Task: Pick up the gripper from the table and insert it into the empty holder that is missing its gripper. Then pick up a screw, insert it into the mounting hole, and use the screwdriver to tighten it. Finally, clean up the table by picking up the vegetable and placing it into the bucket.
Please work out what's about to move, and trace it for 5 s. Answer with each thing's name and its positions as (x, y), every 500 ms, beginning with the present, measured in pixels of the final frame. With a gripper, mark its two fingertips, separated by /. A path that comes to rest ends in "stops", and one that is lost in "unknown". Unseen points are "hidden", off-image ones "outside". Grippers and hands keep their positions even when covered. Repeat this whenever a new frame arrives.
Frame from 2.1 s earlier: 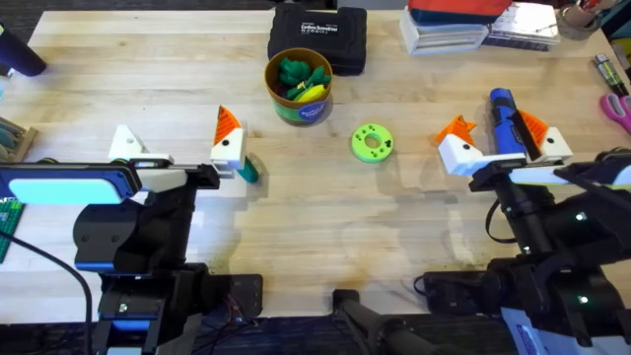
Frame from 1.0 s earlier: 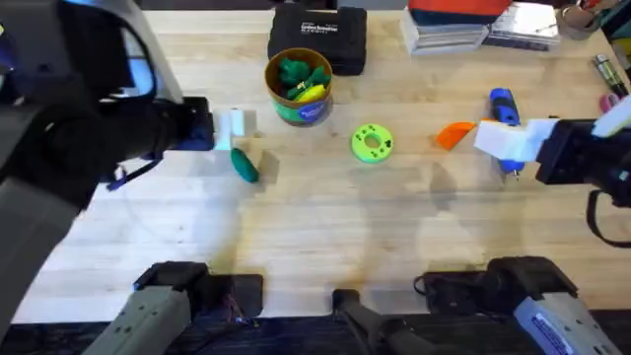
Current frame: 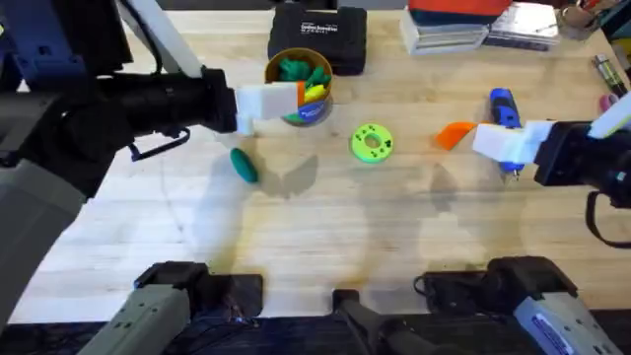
left gripper: (282, 100)/(305, 95) (247, 34)/(339, 94) (248, 98)/(342, 162) (232, 115)/(325, 160) (231, 121)/(318, 161) (224, 119)/(312, 157) (259, 132)/(334, 193) (273, 146)/(341, 210) (277, 148)/(342, 215) stops
right gripper: (475, 144)/(476, 138) (475, 144)/(476, 138) (475, 144)/(476, 138) (475, 144)/(476, 138) (474, 155)/(475, 149) (471, 173)/(472, 167) (470, 185)/(470, 179) (469, 164)/(469, 158) (459, 139)/(459, 133) (451, 138)/(446, 128) (450, 143)/(443, 130)

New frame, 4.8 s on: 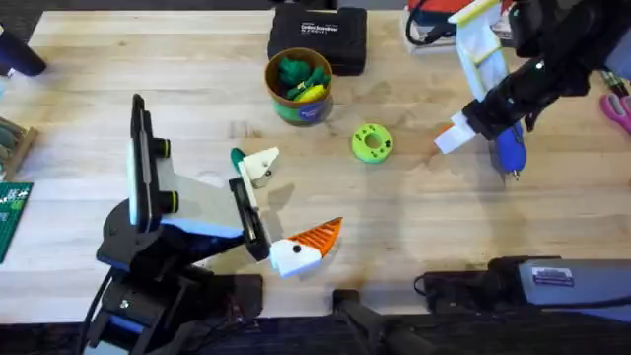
orange gripper finger: (454, 134) (455, 134) (498, 98) (424, 120) (353, 141) (315, 154) (302, 155) (291, 159) (280, 165) (277, 163) (275, 162)
left gripper: (278, 148)/(343, 217) (278, 148)/(343, 217) (278, 148)/(343, 217) (278, 148)/(343, 217) (278, 148)/(343, 217) (278, 148)/(343, 217) (277, 147)/(342, 215) (274, 145)/(340, 210) (275, 147)/(341, 212) (272, 145)/(338, 206) (292, 150)/(338, 204)
right gripper: (448, 146)/(439, 130) (455, 139)/(449, 130) (501, 101)/(499, 91) (427, 117)/(428, 126) (363, 135)/(365, 148) (327, 144)/(332, 161) (316, 143)/(322, 162) (303, 147)/(310, 167) (291, 152)/(298, 173) (284, 148)/(292, 169) (280, 147)/(290, 168)

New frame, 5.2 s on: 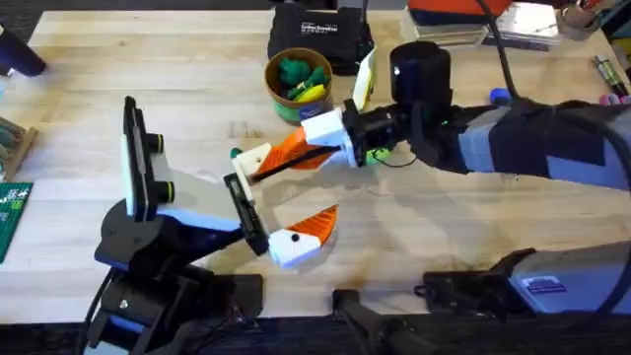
right gripper: (279, 147)/(291, 168) (270, 138)/(297, 158) (295, 103)/(312, 123) (342, 124)/(349, 129) (372, 146)/(369, 139) (385, 147)/(380, 140) (385, 146)/(381, 141) (385, 143)/(383, 139) (370, 126)/(367, 122) (331, 106)/(328, 103) (275, 165)/(272, 161)

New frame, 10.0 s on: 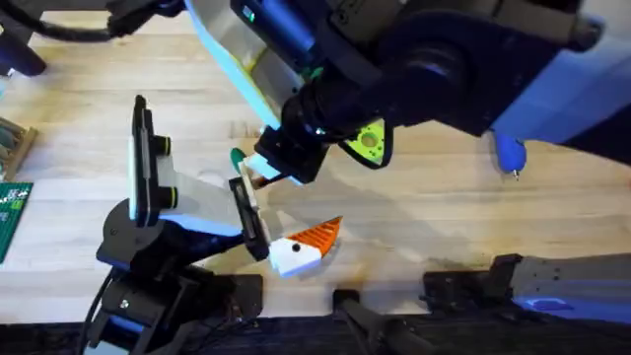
orange gripper finger: (281, 166) (281, 166) (281, 166) (281, 166) (281, 166) hidden (281, 166) (281, 166) (291, 181) (297, 189) (297, 189)
small black screw: hidden hidden hidden hidden hidden hidden (264, 163) (264, 163) (270, 180) (274, 189) (274, 189)
left gripper: (314, 163)/(342, 216) (314, 163)/(342, 217) (314, 163)/(342, 216) (314, 163)/(342, 216) (314, 163)/(342, 216) (314, 162)/(342, 215) (314, 162)/(342, 215) (314, 162)/(342, 215) (321, 177)/(333, 198) (325, 185)/(327, 188) (325, 185)/(327, 188)
right gripper: (264, 166)/(261, 162) (264, 166)/(261, 162) (266, 166)/(263, 162) (266, 166)/(263, 162) (267, 167)/(264, 162) (263, 176)/(271, 157) (291, 170)/(321, 114) (339, 197)/(376, 143) (358, 200)/(396, 150) (403, 159)/(427, 126) (472, 103)/(473, 95)

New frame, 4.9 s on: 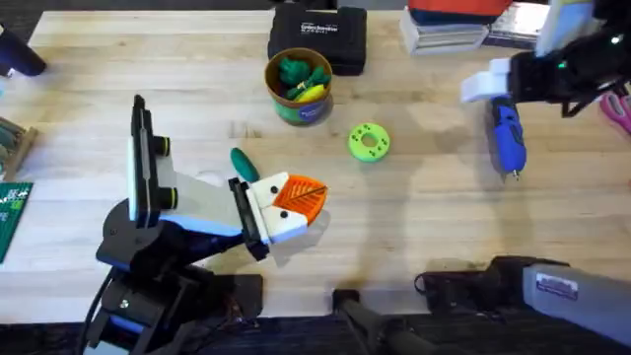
blue electric screwdriver: (508, 132) (508, 132) (507, 132) (505, 132) (504, 132) (494, 114) (481, 83) (425, 63) (325, 67) (255, 81) (238, 79)
right gripper: (464, 101)/(464, 94) (481, 117)/(493, 106) (473, 128)/(500, 117) (477, 122)/(502, 113) (482, 117)/(506, 110) (479, 90)/(508, 84) (471, 49)/(507, 42) (413, 18)/(456, 10) (301, 27)/(343, 11) (222, 72)/(251, 39) (202, 77)/(229, 39)

